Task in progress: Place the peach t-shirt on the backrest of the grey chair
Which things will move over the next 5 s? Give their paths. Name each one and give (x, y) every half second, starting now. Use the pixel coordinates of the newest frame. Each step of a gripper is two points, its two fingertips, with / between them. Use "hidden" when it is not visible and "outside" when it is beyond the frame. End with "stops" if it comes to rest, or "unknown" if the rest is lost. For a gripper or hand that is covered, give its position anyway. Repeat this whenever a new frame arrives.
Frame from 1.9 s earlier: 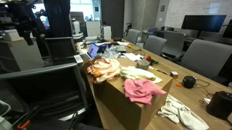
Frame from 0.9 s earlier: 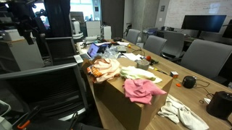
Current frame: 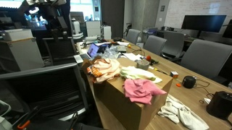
gripper: (67, 39)/(58, 42) (81, 42)/(73, 43) (90, 52)/(85, 51) (97, 57)/(93, 54) (103, 61)/(102, 57) (103, 63)/(104, 59) (102, 65)/(102, 60) (101, 71)/(102, 66) (100, 72)/(101, 68) (100, 70)/(100, 69) (97, 65)/(97, 64)

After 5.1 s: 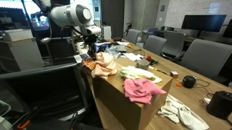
peach t-shirt: (101, 65) (90, 57) (74, 48) (58, 45) (46, 46) (45, 52) (46, 60) (47, 65) (47, 66) (48, 67) (48, 68)
gripper: (96, 62)/(96, 61) (85, 50)/(85, 49) (68, 40)/(68, 40) (50, 34)/(49, 34) (42, 36)/(40, 36) (42, 45)/(40, 46) (44, 55)/(42, 55) (46, 61)/(44, 61) (49, 59)/(43, 61) (57, 53)/(48, 55) (63, 50)/(57, 52)

